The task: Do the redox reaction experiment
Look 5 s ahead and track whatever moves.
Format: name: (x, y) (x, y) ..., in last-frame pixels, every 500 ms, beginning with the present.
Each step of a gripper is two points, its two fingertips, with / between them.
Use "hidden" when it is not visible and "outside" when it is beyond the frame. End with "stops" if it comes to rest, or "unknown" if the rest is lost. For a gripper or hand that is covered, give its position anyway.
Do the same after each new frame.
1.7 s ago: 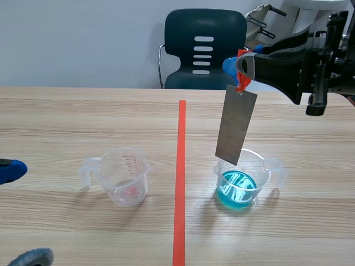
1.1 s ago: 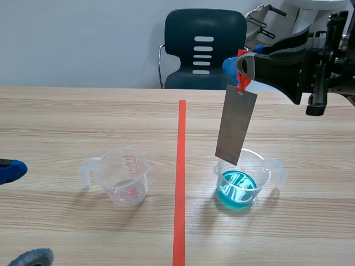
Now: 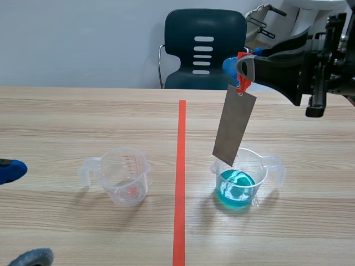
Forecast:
metal strip with red tape tab: (235, 120) (236, 119) (239, 117) (254, 103) (274, 94) (292, 103) (286, 112) (276, 117) (266, 120) (262, 127) (258, 134)
robot's right gripper: (246, 63)/(246, 62) (246, 60)/(246, 60) (250, 57)/(250, 57) (272, 36)/(272, 35) (308, 11)/(308, 10) (319, 32)/(319, 31) (317, 32)/(317, 31) (286, 46)/(286, 45) (279, 53)/(279, 52) (272, 60)/(273, 59) (268, 73)/(268, 73)

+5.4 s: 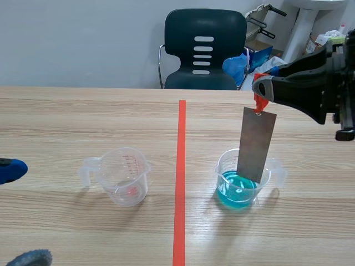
metal strip with red tape tab: (256, 139) (247, 154) (237, 164) (234, 167) stops
robot's right gripper: (262, 82)/(262, 82) (249, 104)/(249, 103) (237, 120)/(237, 120) (226, 129)/(226, 128) (229, 128)/(230, 128) stops

